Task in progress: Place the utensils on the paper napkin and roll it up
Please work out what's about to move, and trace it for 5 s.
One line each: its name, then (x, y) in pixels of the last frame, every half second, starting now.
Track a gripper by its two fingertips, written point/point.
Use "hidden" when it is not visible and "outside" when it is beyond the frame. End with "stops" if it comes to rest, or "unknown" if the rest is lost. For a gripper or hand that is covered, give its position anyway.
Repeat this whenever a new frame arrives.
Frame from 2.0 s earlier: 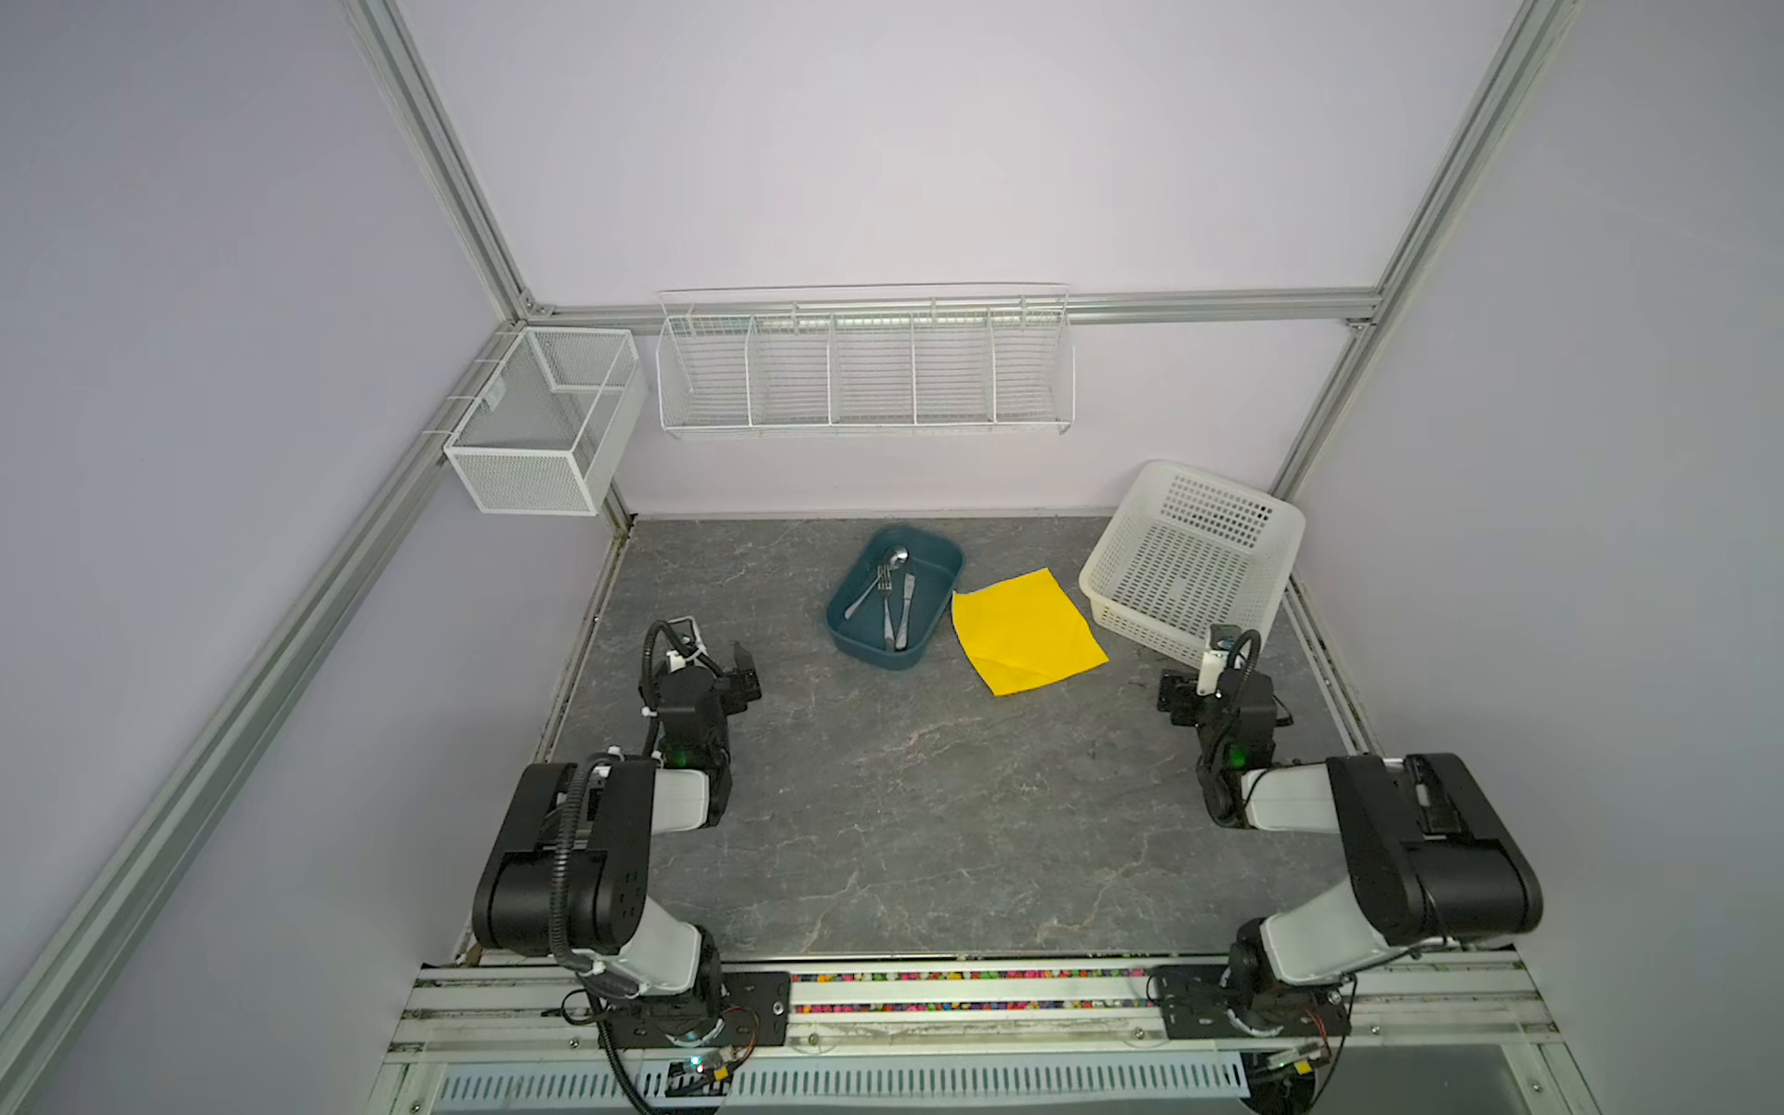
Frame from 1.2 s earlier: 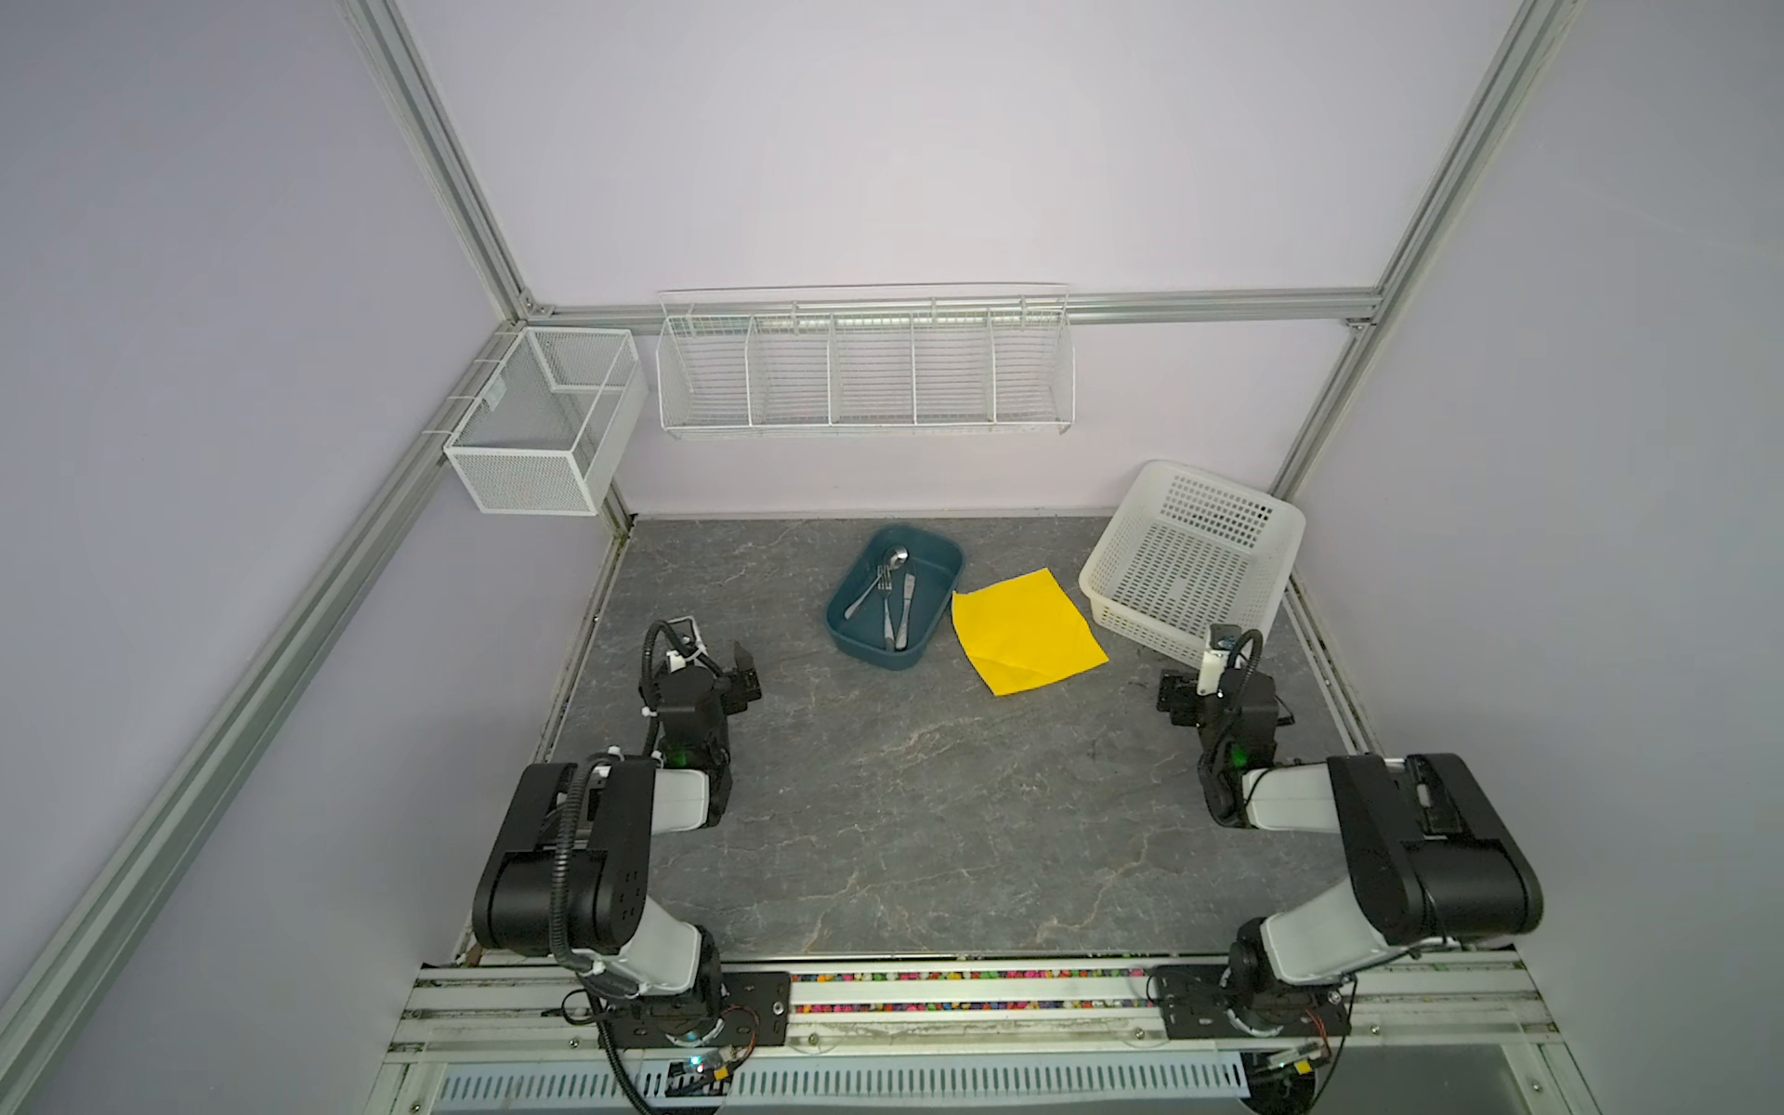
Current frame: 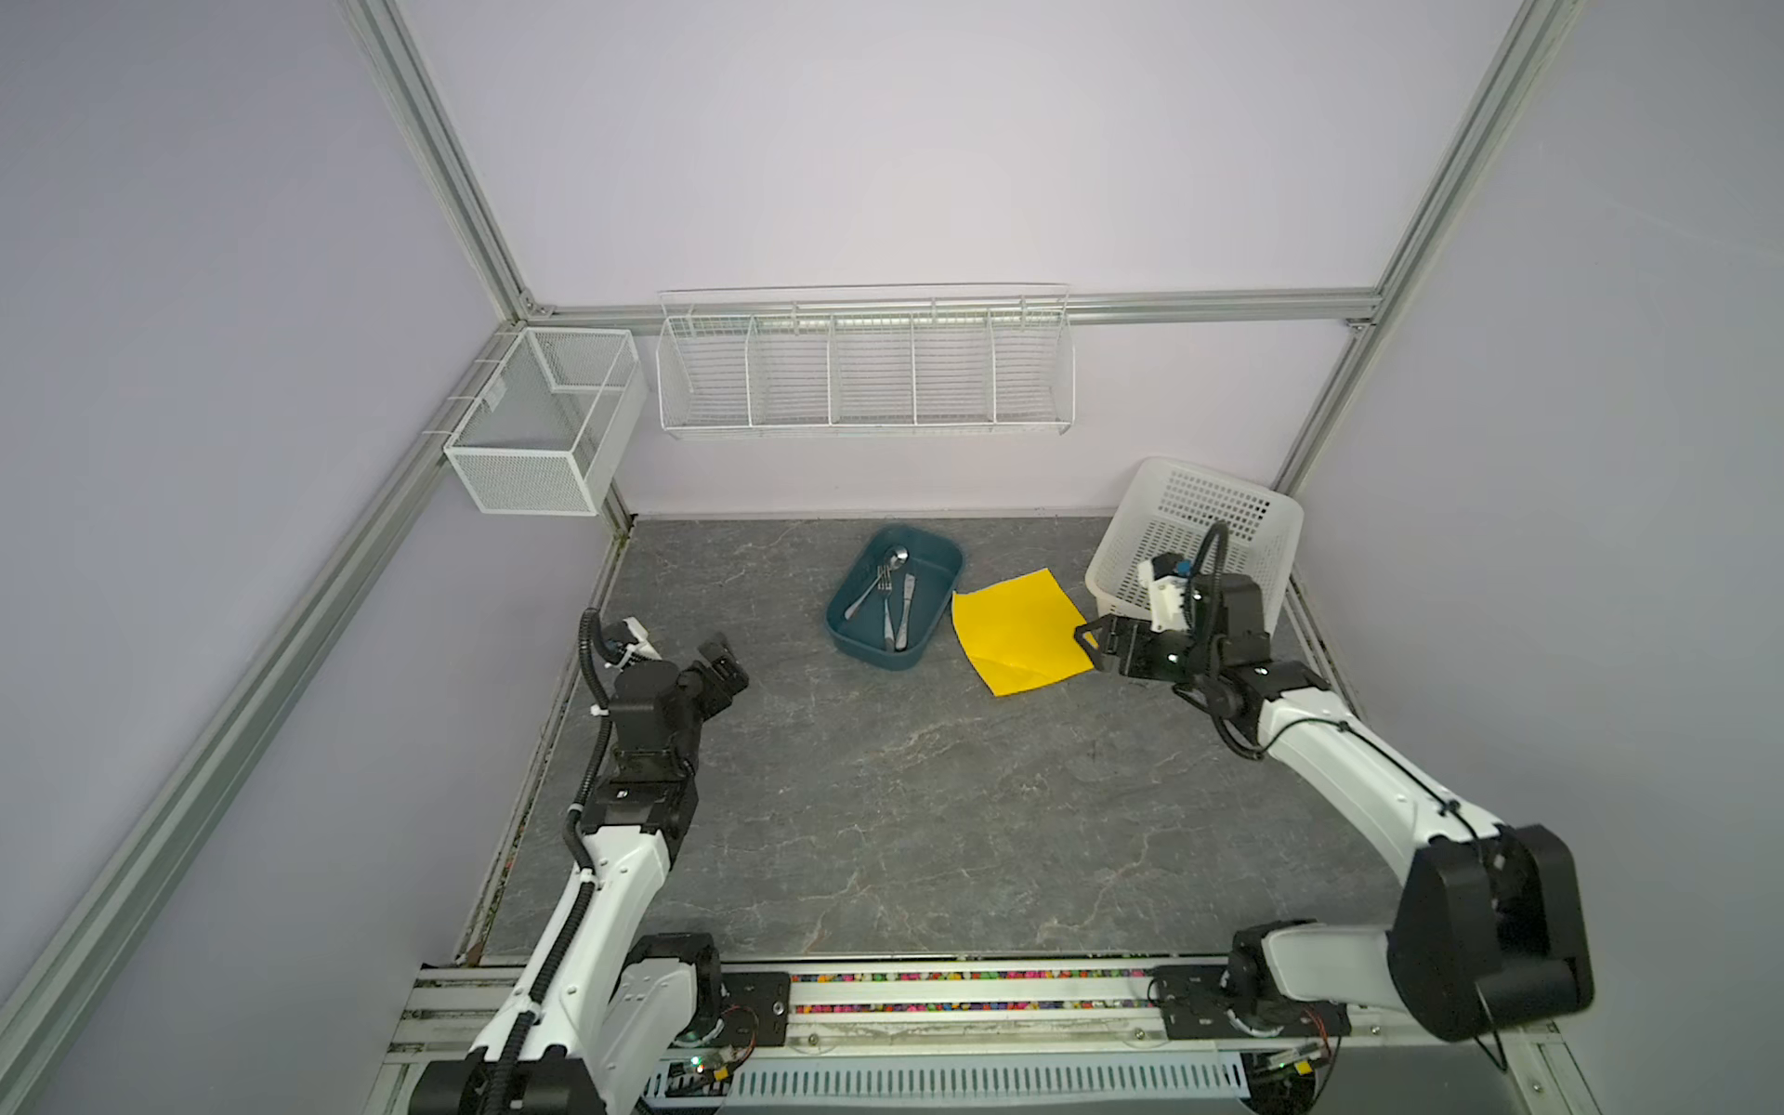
yellow paper napkin: (1026, 633) (1026, 633) (1023, 636) (970, 714) (967, 753) (967, 774) (969, 793) stops
teal plastic tub: (895, 597) (895, 597) (895, 597) (895, 597) (895, 597) (895, 597) (895, 597) (895, 597) (888, 605) (848, 657) (794, 733)
metal fork: (886, 605) (886, 605) (886, 605) (886, 605) (886, 605) (886, 605) (886, 605) (886, 605) (880, 614) (841, 672) (794, 753)
metal knife: (906, 610) (906, 610) (906, 610) (906, 610) (906, 610) (906, 610) (906, 610) (906, 610) (900, 618) (862, 668) (811, 741)
left gripper: (747, 680)/(719, 638) (775, 702)/(764, 666) (780, 722)/(772, 686) (786, 722)/(778, 689) (792, 722)/(794, 689) (809, 713)/(815, 682) (835, 693)/(843, 665) (886, 642)/(888, 618) (889, 647)/(865, 638) (855, 710)/(828, 702) (817, 779)/(794, 772)
right gripper: (1090, 661)/(1079, 630) (990, 658)/(987, 630) (973, 680)/(967, 658) (956, 800)/(939, 775) (964, 780)/(945, 755) (967, 807)/(948, 779) (971, 828)/(953, 798) (983, 824)/(971, 794) (1014, 797)/(997, 760) (1015, 792)/(1001, 754) (985, 780)/(972, 749)

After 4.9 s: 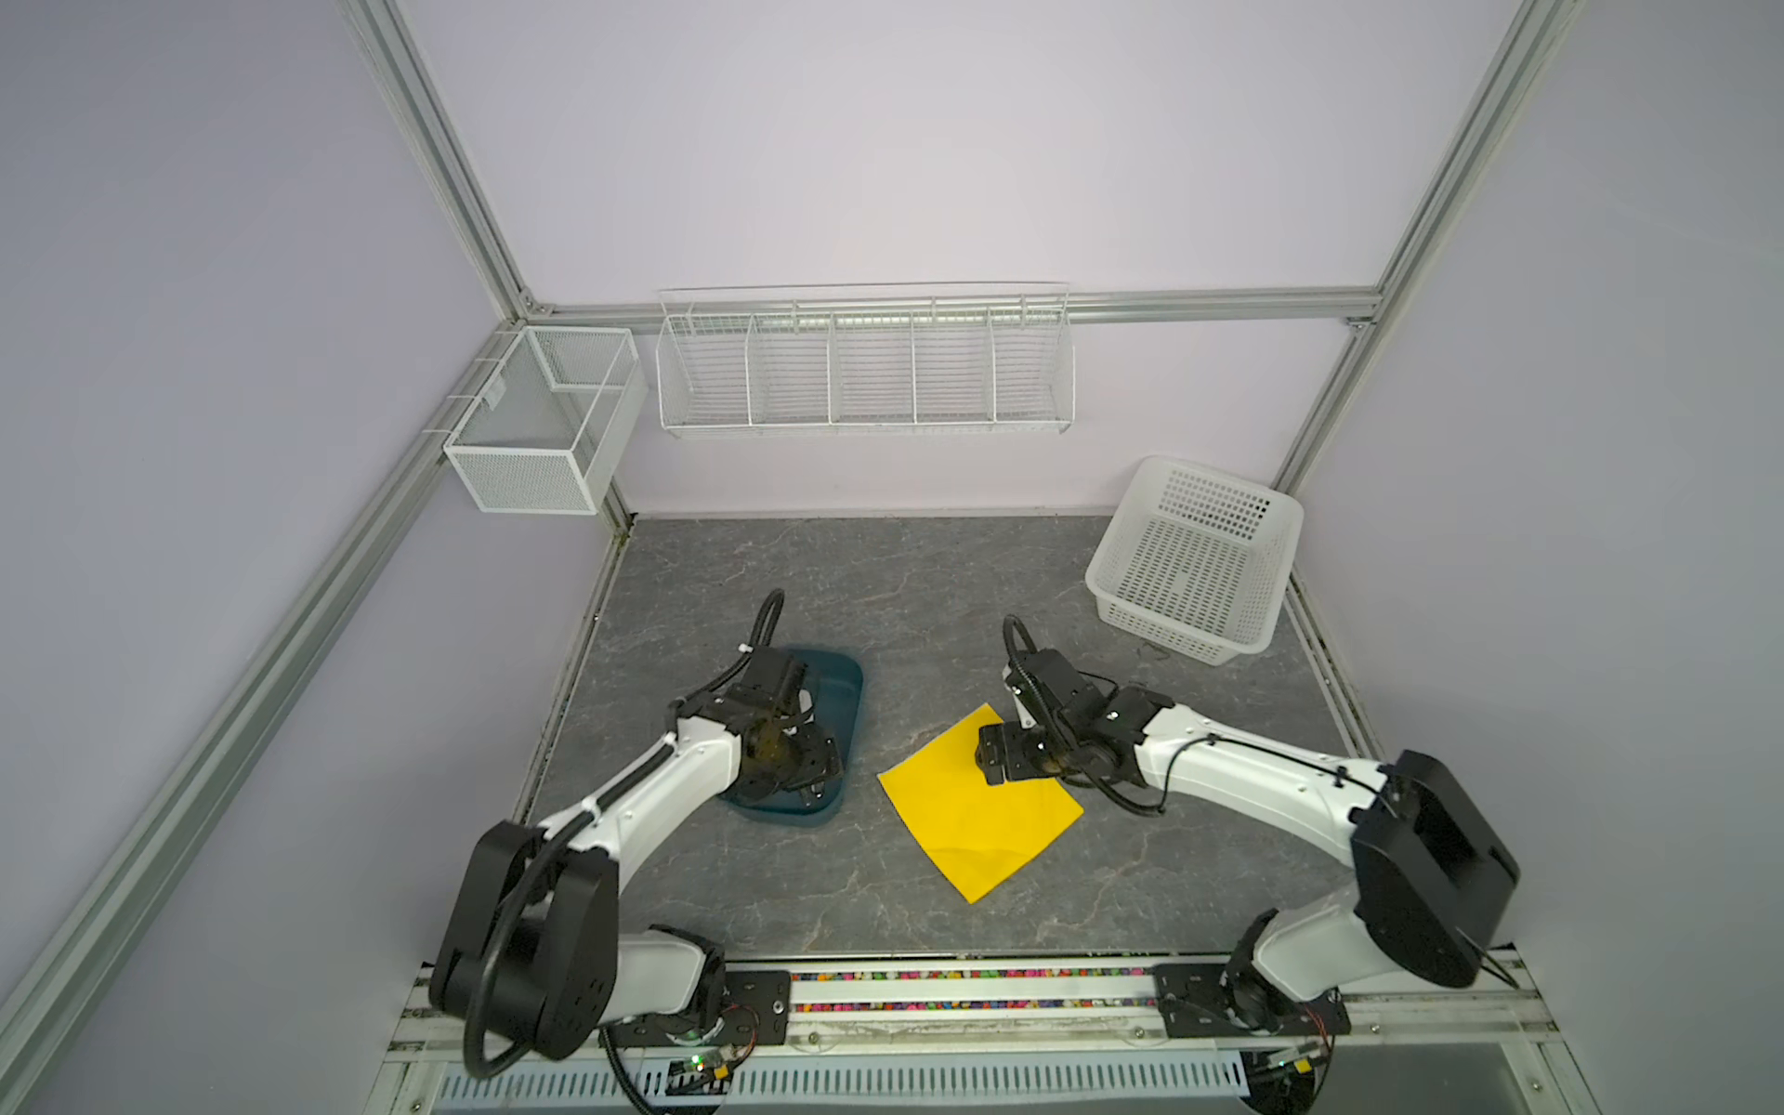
left gripper: (820, 783)/(794, 780) (806, 761)/(790, 737) (796, 754)/(779, 732) (790, 758)/(762, 754) (797, 762)/(764, 764) (799, 756)/(772, 759) (797, 747)/(781, 749) (797, 745)/(785, 748) (792, 751)/(781, 752) stops
right gripper: (992, 780)/(978, 750) (957, 777)/(946, 748) (954, 754)/(941, 721) (974, 718)/(954, 678) (994, 707)/(970, 665) (994, 713)/(971, 674) (1000, 722)/(975, 683) stops

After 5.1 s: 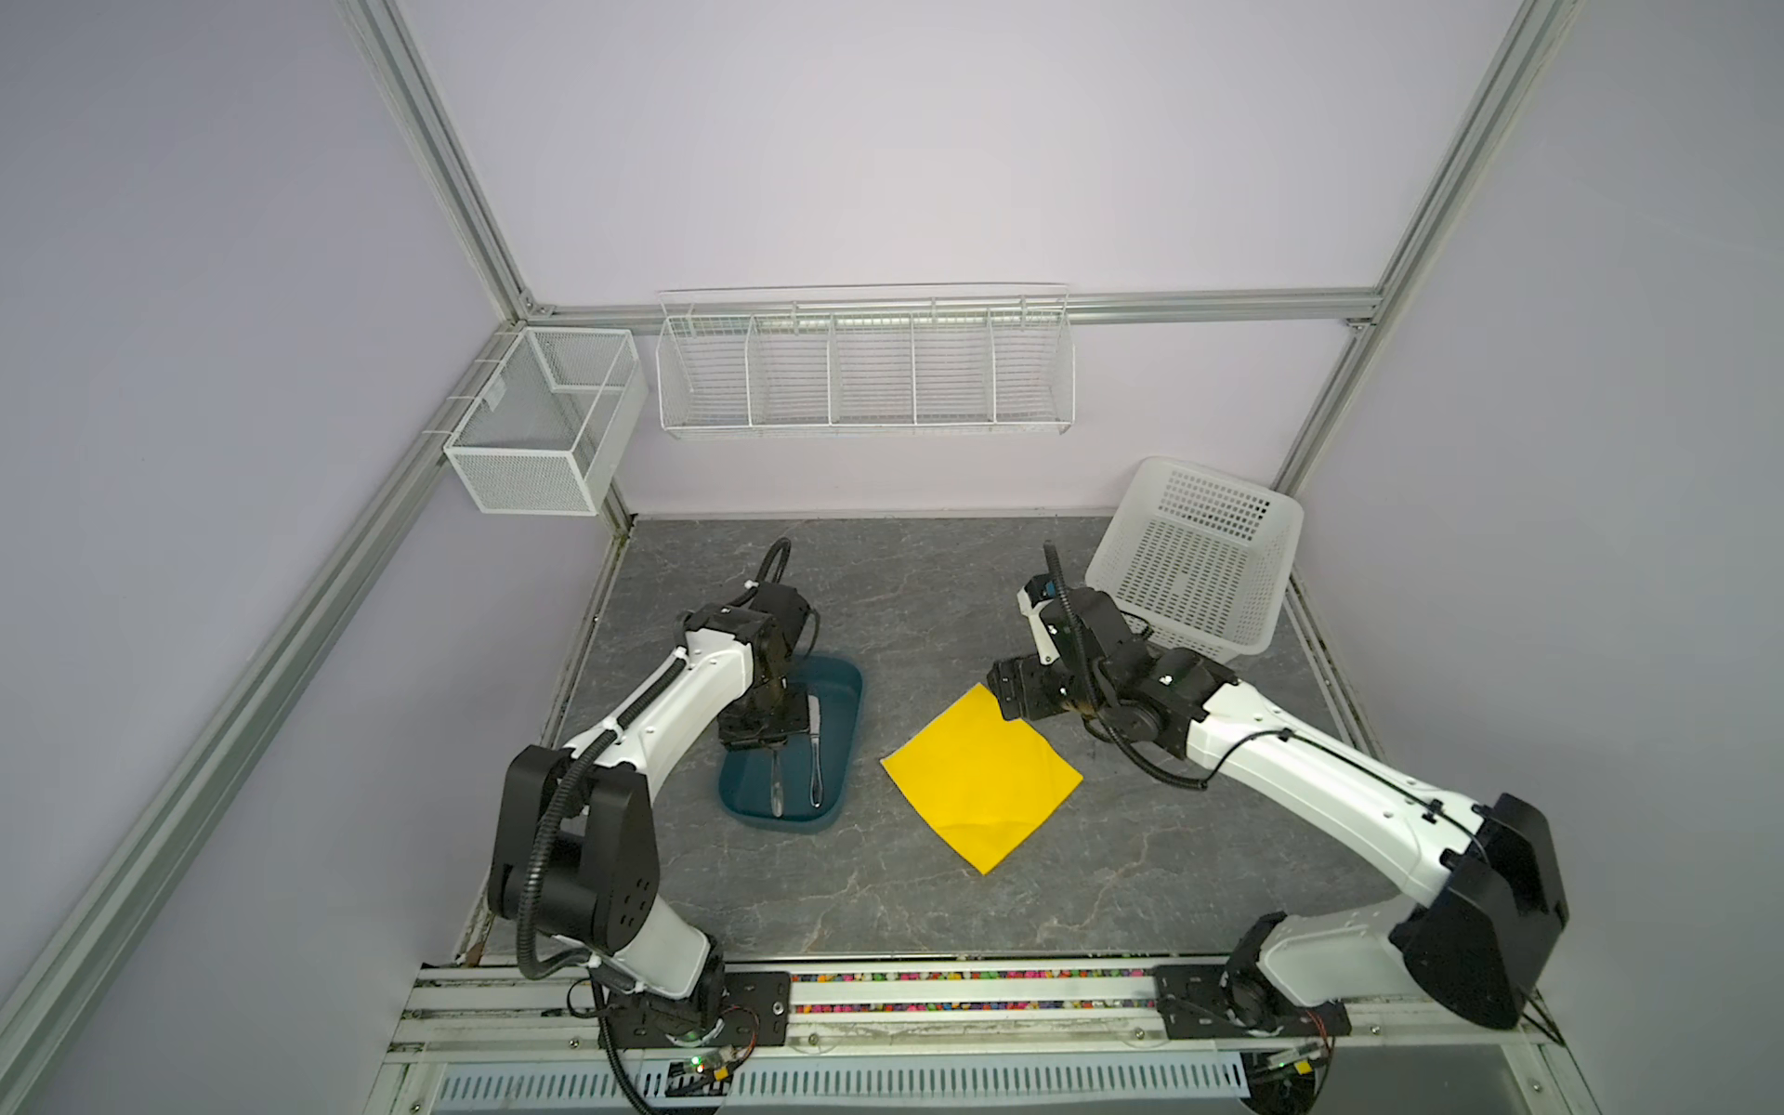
metal fork: (775, 764) (780, 747) (802, 734) (881, 737) (970, 747) (992, 755) stops
left gripper: (780, 744)/(769, 744) (786, 728)/(775, 728) (808, 714)/(796, 717) (886, 721)/(875, 722) (976, 733)/(964, 733) (997, 745)/(986, 745) (1001, 748)/(990, 748) (1003, 749)/(990, 749) (1006, 746)/(987, 746) (1004, 734)/(981, 734) (966, 700)/(938, 703)
right gripper: (1006, 716)/(987, 677) (1006, 716)/(987, 677) (1010, 720)/(994, 678) (1036, 730)/(1026, 686) (1073, 744)/(1070, 702) (1089, 764)/(1083, 719) (1086, 765)/(1081, 721) (1083, 768)/(1080, 725) (1081, 769)/(1079, 727) (1079, 763)/(1075, 723) (1072, 749)/(1061, 705)

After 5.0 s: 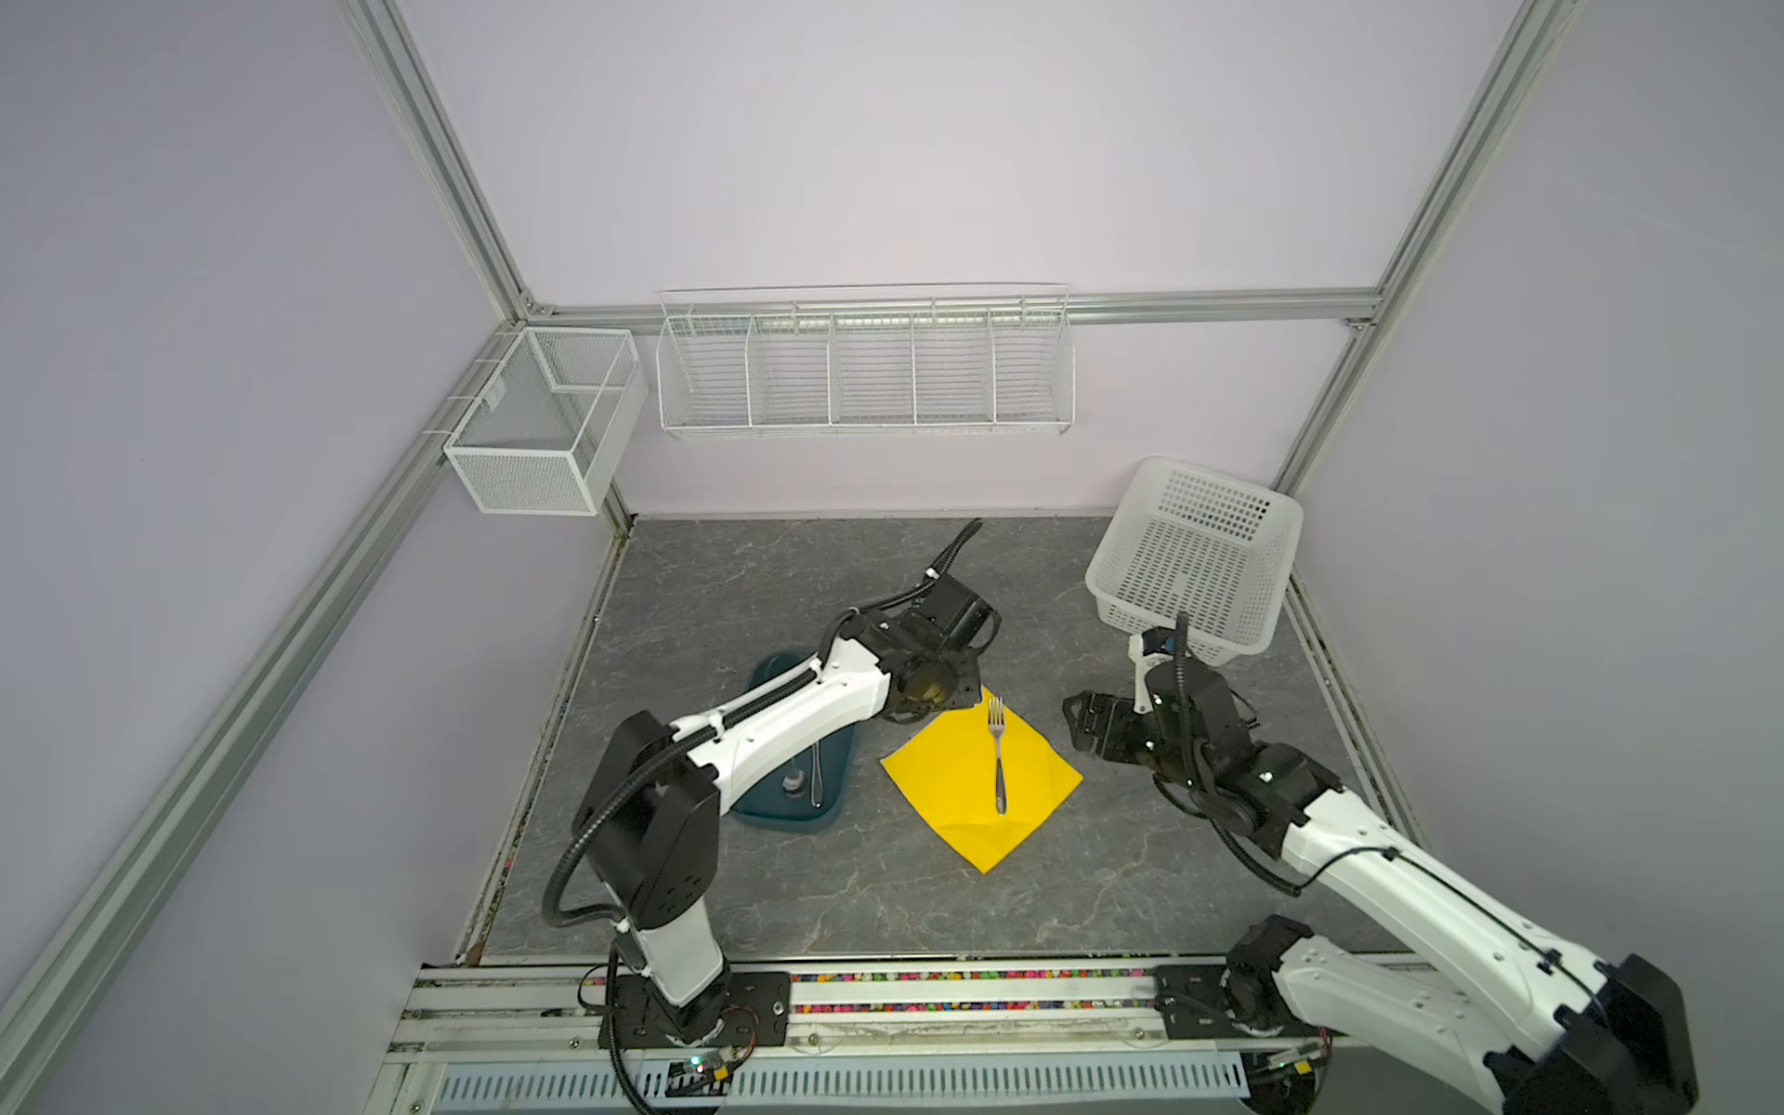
left gripper: (973, 700)/(945, 702) (866, 711)/(836, 714) (830, 724)/(798, 727) (822, 740)/(791, 741) (822, 746)/(796, 746) stops
right gripper: (1076, 750)/(1065, 705) (1023, 738)/(1005, 696) (977, 743)/(954, 706) (954, 747)/(929, 715) (951, 749)/(926, 718) (945, 753)/(920, 722) stops

